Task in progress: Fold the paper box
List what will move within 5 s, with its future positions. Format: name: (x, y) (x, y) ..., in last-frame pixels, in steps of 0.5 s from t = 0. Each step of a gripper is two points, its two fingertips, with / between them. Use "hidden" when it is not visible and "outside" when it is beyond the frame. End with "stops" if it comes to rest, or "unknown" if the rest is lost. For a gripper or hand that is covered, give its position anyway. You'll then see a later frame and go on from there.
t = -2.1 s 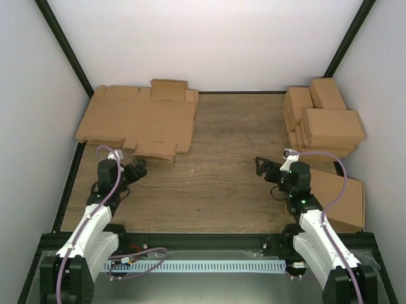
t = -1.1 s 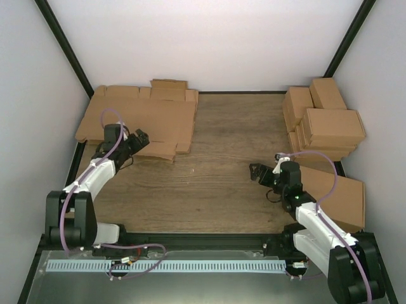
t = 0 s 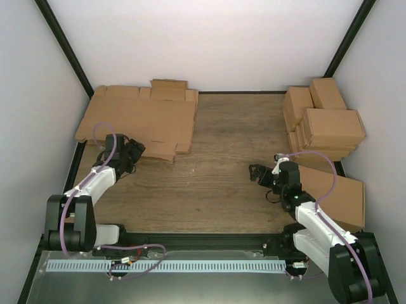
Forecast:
brown cardboard box blank: (142, 119) (142, 119) (140, 115) (145, 123) (159, 146) (160, 149) (160, 149) (166, 142) (184, 137) (197, 135) (199, 133)
robot's left gripper: (133, 159)/(142, 144) (139, 157)/(144, 149) (141, 147)/(141, 146) (136, 144)/(136, 144) (146, 182)/(147, 181) (150, 186)/(150, 185) (150, 185)/(150, 184) (131, 171)/(141, 154) (121, 140)/(141, 131) (135, 155)/(154, 146) (135, 139)/(152, 131)
robot's right gripper: (250, 166)/(268, 172) (250, 166)/(268, 172) (250, 166)/(268, 172) (250, 166)/(267, 172) (237, 158)/(248, 166) (211, 168)/(221, 176) (207, 167)/(213, 173) (210, 158)/(211, 158) (226, 147)/(226, 147) (251, 146)/(251, 146) (251, 144)/(251, 144)

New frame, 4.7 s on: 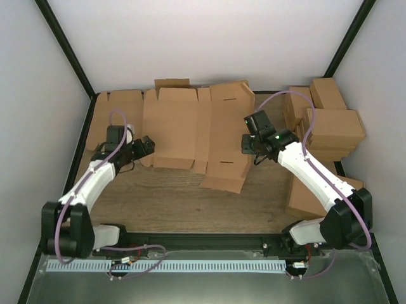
brown cardboard box blank: (200, 133) (199, 133) (199, 132) (200, 131) (201, 129) (205, 141) (197, 145) (190, 155) (192, 174) (197, 182) (199, 184)
robot's left gripper: (135, 151)/(154, 143) (140, 133)/(156, 126) (135, 129)/(151, 122) (145, 134)/(149, 131) (151, 133)/(152, 133) (170, 165)/(170, 165) (170, 196)/(182, 190) (153, 139)/(175, 137) (131, 104)/(158, 101) (157, 127)/(176, 128) (169, 139)/(186, 145)
robot's right gripper: (251, 144)/(251, 144) (250, 144)/(250, 144) (248, 145)/(249, 145) (249, 145)/(250, 145) (253, 131)/(253, 131) (253, 125)/(253, 125) (229, 123)/(230, 123) (224, 123)/(224, 122) (213, 133)/(213, 132) (208, 146)/(208, 145) (207, 143)/(206, 141)

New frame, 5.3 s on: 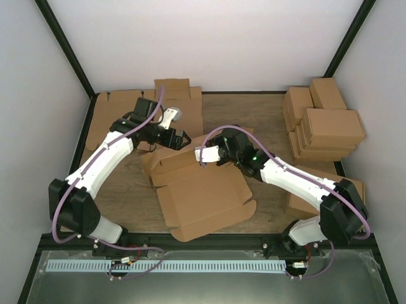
robot's left gripper: (174, 136)/(190, 141) (182, 142)/(193, 145) (185, 144)/(194, 148) (187, 146)/(195, 149) (188, 146)/(196, 150) (189, 147)/(197, 151) (192, 147)/(199, 150) (197, 146)/(205, 149) stops
robot's right gripper: (206, 144)/(206, 143) (207, 150)/(207, 144) (206, 151)/(209, 139) (222, 148)/(233, 133) (230, 140)/(244, 135) (229, 139)/(242, 138) (225, 143)/(234, 142) (223, 143)/(231, 142) (227, 139)/(233, 140) (231, 143)/(239, 144) (242, 146)/(251, 148)

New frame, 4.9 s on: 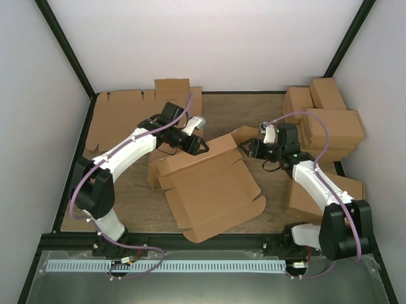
robot's right gripper: (241, 145)/(249, 146) (245, 154)/(254, 157) (250, 157)/(251, 157) (247, 160)/(247, 160) (238, 156)/(238, 156) (230, 155)/(230, 155) (228, 160)/(228, 160) (235, 156)/(236, 157) (245, 146)/(253, 146) (248, 138)/(260, 139) (250, 138)/(261, 139)

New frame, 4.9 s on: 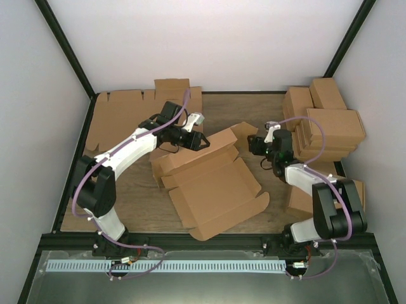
brown cardboard box blank: (210, 179) (210, 179) (210, 179) (211, 178) (211, 179) (213, 180) (215, 181) (216, 182) (217, 184) (217, 187) (217, 188)
robot's left gripper: (200, 142)/(208, 144) (200, 142)/(208, 145) (201, 142)/(209, 145) (202, 142)/(210, 144) (200, 139)/(208, 141) (198, 139)/(206, 140) (196, 139)/(203, 139) (193, 137)/(200, 136) (198, 141)/(205, 142) (204, 146)/(211, 149) (203, 146)/(210, 150)
robot's right gripper: (249, 137)/(260, 138) (255, 136)/(272, 139) (251, 134)/(262, 135) (251, 132)/(254, 132) (247, 134)/(247, 134) (238, 134)/(238, 134) (230, 133)/(230, 133) (222, 131)/(222, 131) (230, 140)/(230, 141) (226, 157)/(233, 158) (228, 154)/(244, 153)

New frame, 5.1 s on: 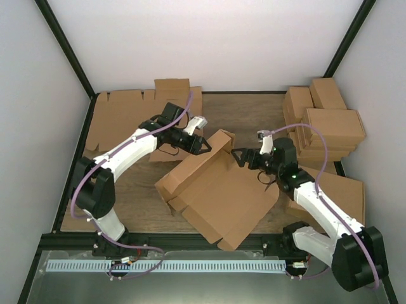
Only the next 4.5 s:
robot's left gripper: (203, 146)/(210, 149) (202, 146)/(210, 149) (203, 146)/(210, 149) (204, 147)/(211, 150) (205, 147)/(212, 150) (207, 147)/(213, 150) (208, 148)/(214, 151) (208, 147)/(215, 149) (212, 147)/(218, 150) (213, 148)/(219, 150)
robot's right gripper: (232, 151)/(248, 150) (252, 146)/(263, 150) (235, 150)/(246, 149) (232, 149)/(242, 143) (224, 155)/(232, 148) (223, 153)/(231, 146) (224, 153)/(228, 149) (229, 153)/(232, 151) stops

